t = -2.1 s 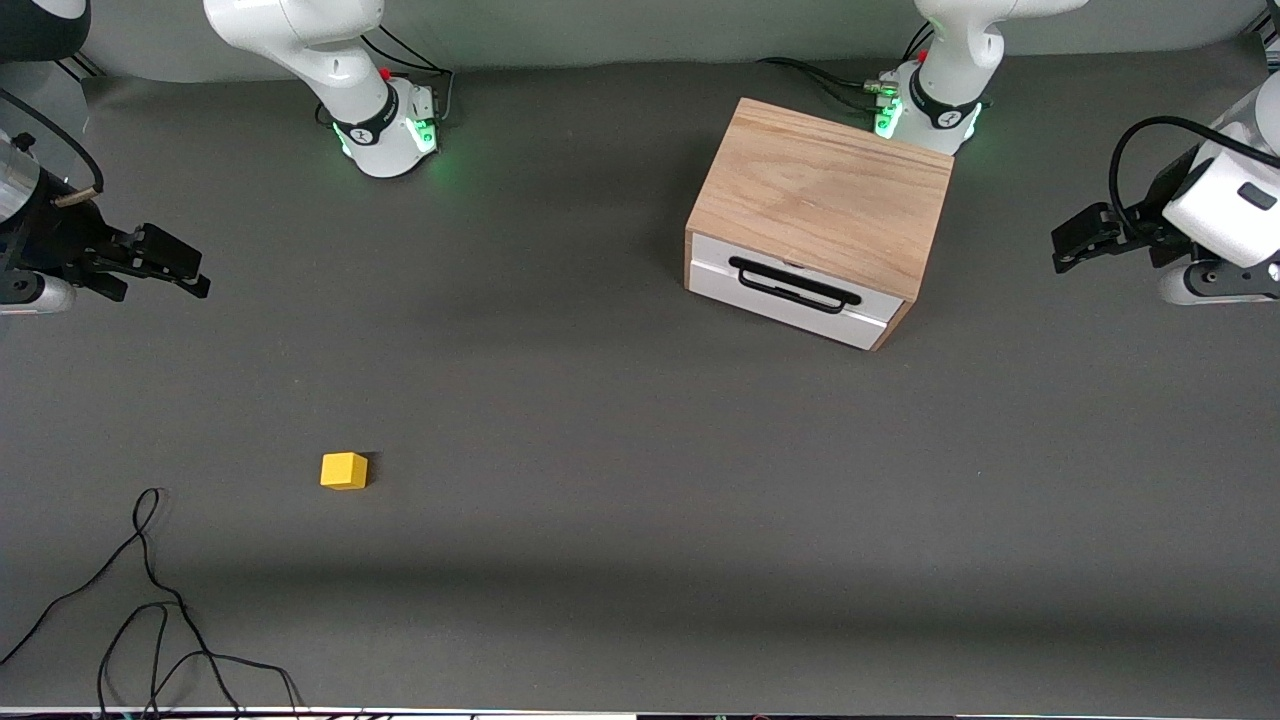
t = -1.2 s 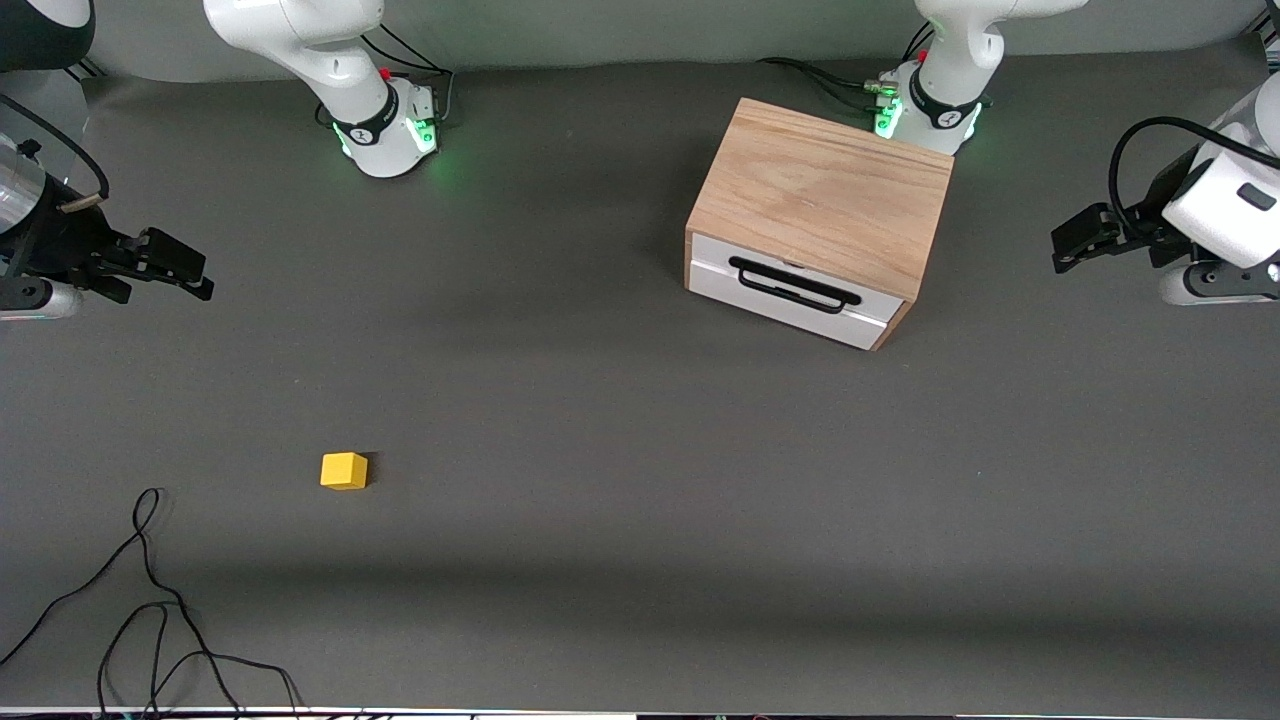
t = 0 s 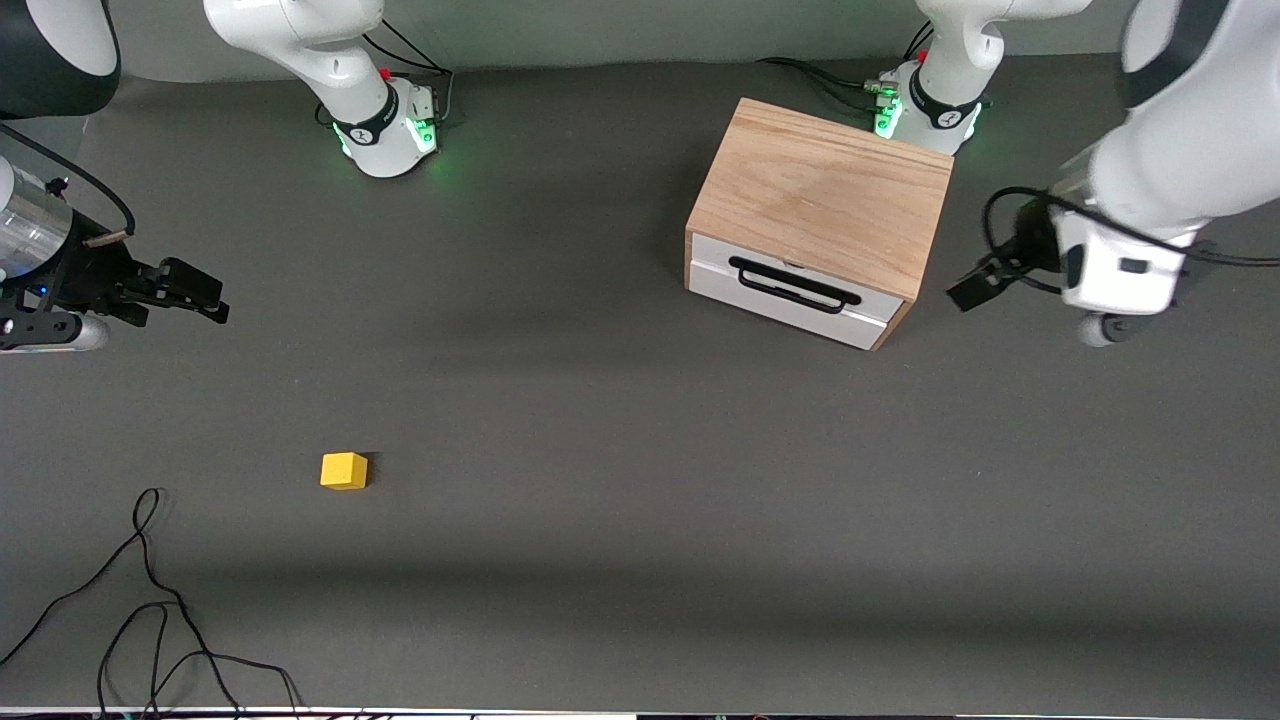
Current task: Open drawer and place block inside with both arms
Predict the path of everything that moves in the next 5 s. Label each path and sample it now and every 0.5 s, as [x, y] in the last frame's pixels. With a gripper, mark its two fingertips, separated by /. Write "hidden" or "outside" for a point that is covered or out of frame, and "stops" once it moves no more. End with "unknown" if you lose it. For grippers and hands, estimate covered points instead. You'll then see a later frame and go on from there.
white-fronted wooden drawer: [808, 232] [808, 232] [808, 232] [808, 232] [808, 232] [808, 232] [808, 233] [804, 246] [796, 268] [790, 282] [790, 282]
robot's left gripper: [957, 295]/[1015, 248] [879, 329]/[922, 271] [822, 369]/[857, 316] [816, 361]/[845, 308] [810, 350]/[836, 299] [783, 351]/[806, 300] [784, 340]/[801, 304] [793, 330]/[796, 323] [781, 368]/[784, 361] [775, 382]/[778, 375] [764, 406]/[780, 375]
robot's right gripper: [149, 319]/[223, 316] [156, 336]/[229, 331] [164, 365]/[236, 361] [199, 422]/[267, 419] [200, 427]/[267, 425] [210, 441]/[275, 439] [223, 464]/[287, 462] [250, 486]/[309, 484] [278, 489]/[335, 484] [301, 490]/[355, 484] [304, 489]/[357, 485]

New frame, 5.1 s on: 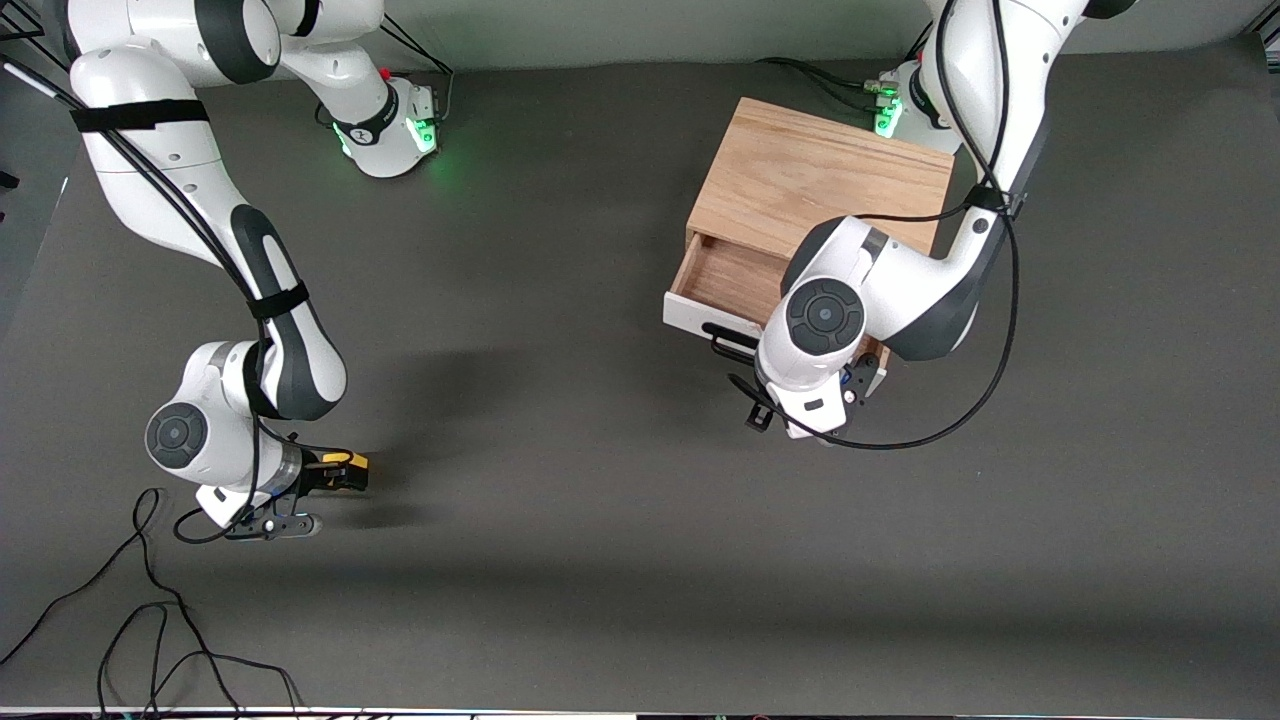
yellow block: [344, 470] [344, 470] [344, 470] [344, 470] [344, 470] [344, 470] [340, 470] [394, 418] [475, 343] [610, 297] [746, 272]
white-fronted wooden drawer: [790, 282] [788, 294] [786, 305] [784, 314] stops
robot's left gripper: [759, 414]/[780, 374] [757, 419]/[781, 375] [778, 400]/[782, 393] [780, 408]/[790, 391] [773, 430]/[805, 380] [810, 386]/[850, 331] [921, 317]/[987, 269] [1040, 289]/[1130, 274] [1052, 289]/[1144, 282] [1074, 289]/[1165, 279] [1079, 274]/[1170, 264]
robot's right gripper: [307, 489]/[359, 485] [307, 485]/[359, 482] [305, 484]/[357, 480] [308, 482]/[360, 479] [314, 480]/[360, 477] [324, 480]/[356, 478] [325, 479]/[356, 477] [327, 442]/[363, 442] [441, 352]/[480, 354] [588, 294]/[628, 298] [718, 295]/[755, 296]

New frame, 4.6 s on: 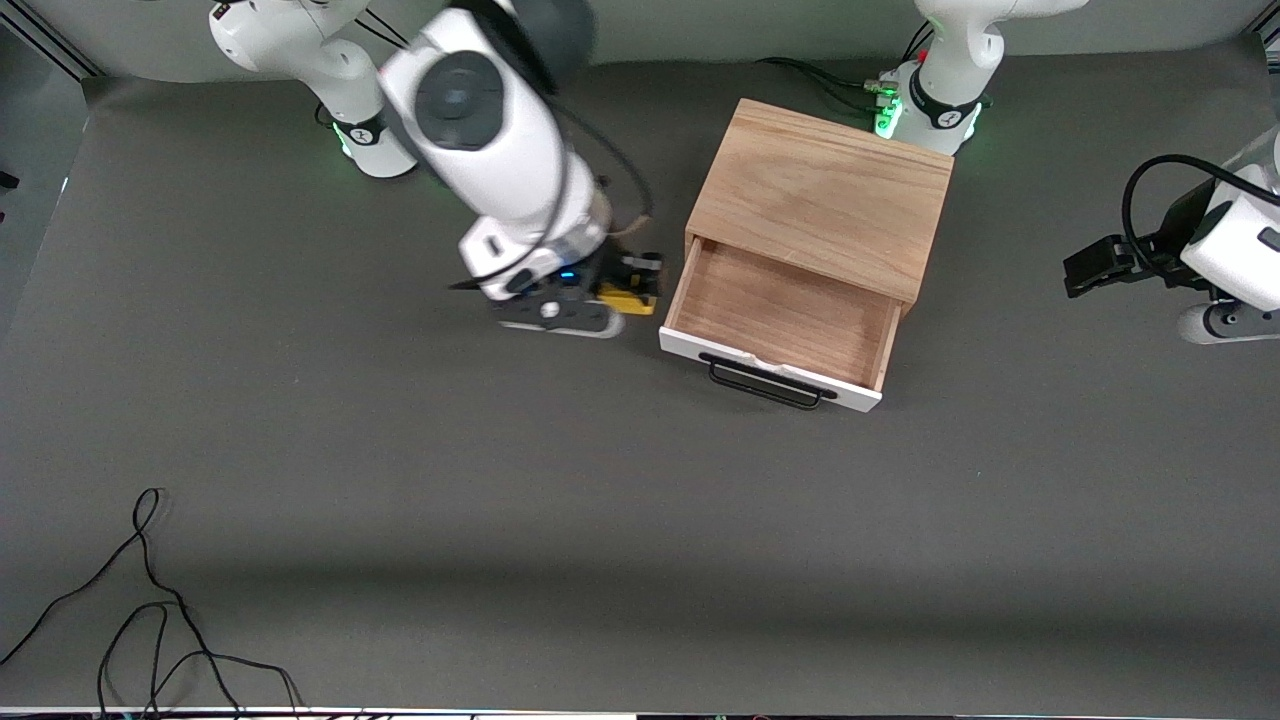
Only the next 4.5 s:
yellow block: [628, 292] [760, 270] [759, 282] [759, 294] stops
robot's left gripper: [1074, 288]/[1164, 279] [1080, 268]/[1171, 258] [1083, 247]/[1176, 244] stops
robot's right gripper: [606, 294]/[646, 298] [724, 294]/[761, 294] [734, 297]/[768, 297] [734, 309]/[768, 311] [737, 307]/[777, 309] [736, 300]/[798, 301] [591, 330]/[660, 342] [316, 343]/[381, 362] [173, 296]/[242, 307] [143, 290]/[216, 293]

